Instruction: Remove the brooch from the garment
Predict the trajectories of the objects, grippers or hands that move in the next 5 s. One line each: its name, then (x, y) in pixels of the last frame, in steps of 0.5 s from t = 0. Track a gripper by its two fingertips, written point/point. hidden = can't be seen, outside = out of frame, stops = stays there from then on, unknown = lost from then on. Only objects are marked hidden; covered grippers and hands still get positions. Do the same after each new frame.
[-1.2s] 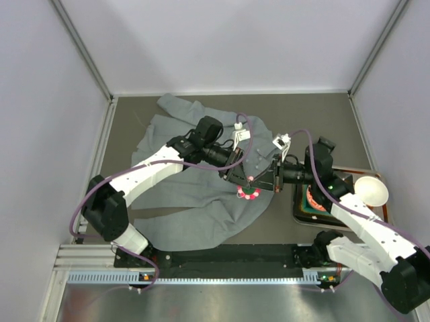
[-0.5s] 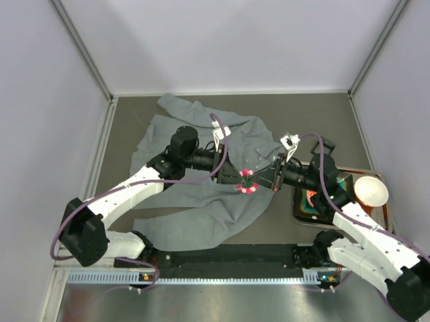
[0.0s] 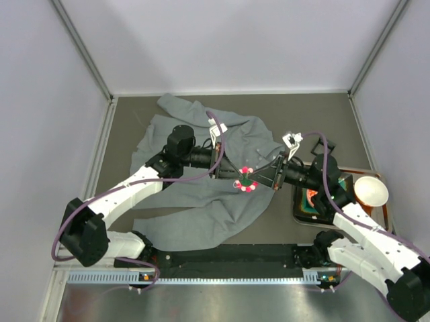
pink flower brooch: (246, 179) (242, 174) (237, 162) (234, 157) (230, 159) (229, 158) (231, 159) (262, 162) (309, 164) (317, 156) (323, 149)
robot's left gripper: (243, 176)/(243, 176) (239, 173)/(239, 173) (235, 162)/(235, 162) (227, 155)/(227, 155) (225, 159)/(225, 159) (224, 158)/(224, 158) (219, 159)/(225, 151) (199, 143)/(212, 136) (216, 153)/(229, 151) (221, 158)/(233, 158) (221, 158)/(233, 159)
robot's right gripper: (248, 175)/(248, 175) (251, 174)/(252, 173) (250, 179)/(256, 172) (235, 180)/(240, 168) (233, 172)/(235, 165) (232, 164)/(233, 162) (233, 159)/(233, 159) (283, 163)/(283, 163) (312, 170)/(312, 170) (325, 157)/(325, 157) (327, 152)/(327, 152)

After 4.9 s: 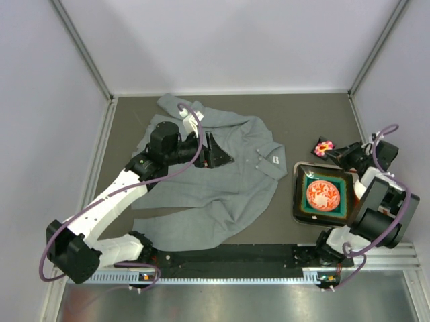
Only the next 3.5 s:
robot's left gripper: (221, 158)/(233, 159) (221, 158)/(233, 159) (221, 158)/(233, 159) (221, 158)/(233, 159) (221, 158)/(233, 160) (221, 159)/(233, 160) (214, 159)/(228, 159) (194, 152)/(209, 152)
robot's right gripper: (327, 152)/(327, 152) (323, 153)/(323, 153) (325, 150)/(325, 150) (323, 151)/(323, 151) (324, 150)/(325, 151) (329, 153)/(332, 156) (319, 131)/(329, 135) (284, 158)/(307, 156)

